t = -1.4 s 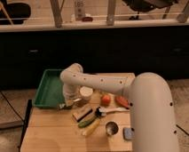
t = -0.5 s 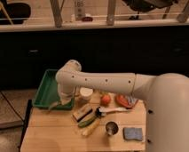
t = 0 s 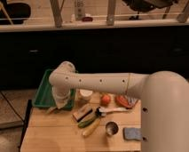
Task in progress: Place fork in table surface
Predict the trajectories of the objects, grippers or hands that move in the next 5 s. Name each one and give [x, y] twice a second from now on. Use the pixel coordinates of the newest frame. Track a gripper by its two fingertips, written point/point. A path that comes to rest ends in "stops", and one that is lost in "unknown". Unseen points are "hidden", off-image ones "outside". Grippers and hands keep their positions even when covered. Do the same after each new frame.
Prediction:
metal fork: [59, 106] [59, 109] [59, 111] [58, 114] [58, 116] [57, 119] [57, 121] [56, 124] [57, 125] stops
robot's right gripper: [59, 108]/[58, 107] [51, 117]/[50, 116] [47, 123]/[46, 121] [48, 124]/[46, 123] [50, 124]/[48, 123] [52, 124]/[50, 123] [54, 125]/[53, 124] [57, 126]/[56, 124] [61, 127]/[56, 123] [63, 129]/[55, 122] [64, 130]/[55, 122]

